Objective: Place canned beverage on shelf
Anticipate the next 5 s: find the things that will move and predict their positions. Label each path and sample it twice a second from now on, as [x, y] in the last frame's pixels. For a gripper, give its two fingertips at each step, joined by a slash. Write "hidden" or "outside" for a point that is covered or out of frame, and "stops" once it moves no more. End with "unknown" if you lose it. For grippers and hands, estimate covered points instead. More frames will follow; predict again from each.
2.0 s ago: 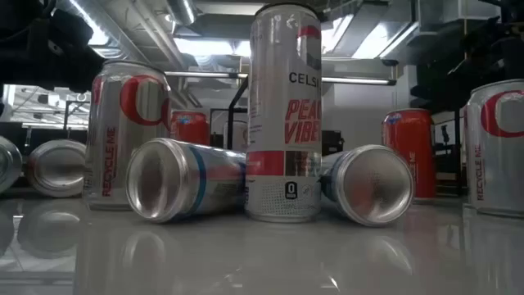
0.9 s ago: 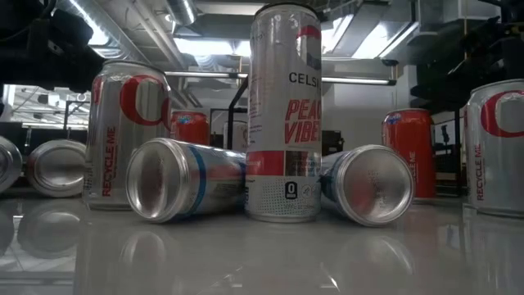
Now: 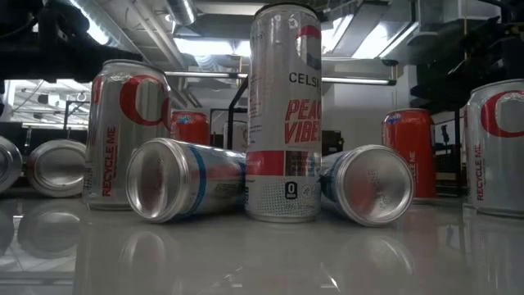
robot's left gripper: [143, 60]/[143, 60] [146, 69]/[146, 60] [146, 71]/[147, 59] [145, 74]/[147, 59] [143, 50]/[148, 25] [166, 66]/[178, 61] [159, 110]/[158, 110] [153, 137]/[152, 136] stops

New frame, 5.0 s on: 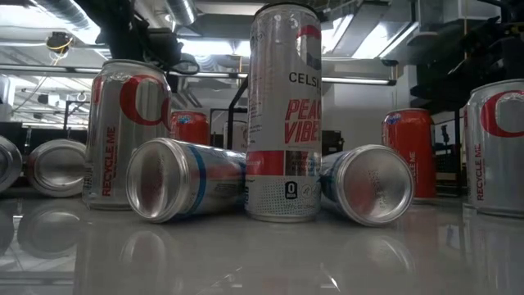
red soda can: hidden [192, 61] [221, 60] [244, 76] [249, 102] [254, 129] [256, 139] stops
robot's left gripper: [152, 137]/[151, 138] [176, 76]/[178, 74] [222, 35]/[227, 31] [251, 80]/[256, 74] [254, 113]/[259, 109] [254, 123]/[259, 119] [253, 124]/[259, 119] [254, 123]/[260, 119] [256, 123]/[261, 120] [256, 124]/[262, 121] [255, 115]/[262, 111]

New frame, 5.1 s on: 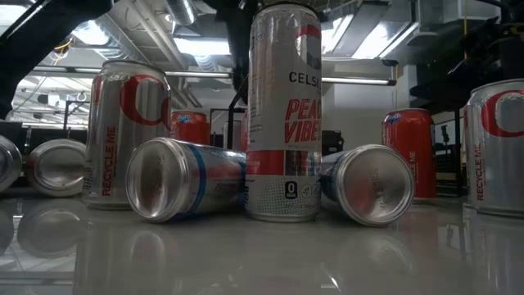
robot's left gripper: [254, 109]/[261, 104] [241, 62]/[246, 50] [220, 46]/[224, 28] [199, 89]/[203, 73] [204, 97]/[208, 83] stops
robot's right gripper: [412, 94]/[412, 94] [410, 86]/[409, 89] [421, 33]/[411, 51] [404, 21]/[395, 36] [365, 29]/[359, 37] [365, 59]/[346, 64] [370, 67]/[350, 69] [423, 82]/[370, 77] [444, 95]/[382, 90] [444, 129]/[381, 125] [440, 138]/[378, 134]

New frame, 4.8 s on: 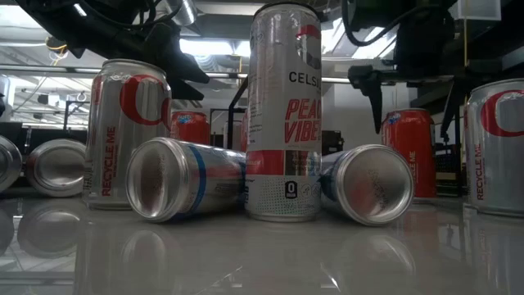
orange Fanta can: [409, 156] [409, 156] [409, 156] [405, 155] [402, 155] [386, 140] [349, 98] [337, 121] [338, 136] [337, 140] [336, 141]
robot's right gripper: [441, 139]/[379, 135] [440, 138]/[379, 135] [441, 137]/[379, 135] [437, 137]/[376, 133] [428, 136]/[383, 133] [409, 125]/[368, 124] [355, 70]/[334, 76] [339, 99]/[332, 103] [343, 117]/[339, 121] stops

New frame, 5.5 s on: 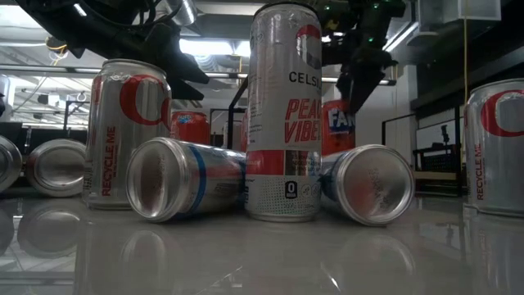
orange Fanta can: [335, 142] [335, 142] [333, 142] [324, 142] [315, 142] hidden hidden hidden hidden hidden hidden
robot's right gripper: [350, 115]/[343, 120] [384, 117]/[371, 121] [401, 149]/[384, 149] [358, 131]/[345, 136] [321, 141]/[317, 147] [289, 131]/[296, 143] [286, 125]/[293, 137] [288, 93]/[291, 104] [301, 99]/[298, 106] [308, 116]/[301, 120] [303, 114]/[300, 118]

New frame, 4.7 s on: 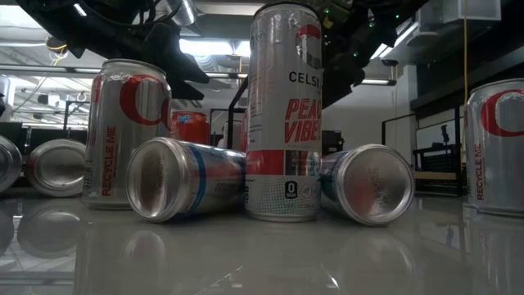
robot's right gripper: [306, 115]/[300, 119] [299, 113]/[297, 116] [293, 112]/[296, 111] [296, 121]/[303, 121] [293, 121]/[301, 123] [292, 120]/[299, 123] [292, 120]/[299, 123] [292, 120]/[299, 123] [292, 120]/[299, 123] [290, 118]/[300, 123] [297, 112]/[305, 115]

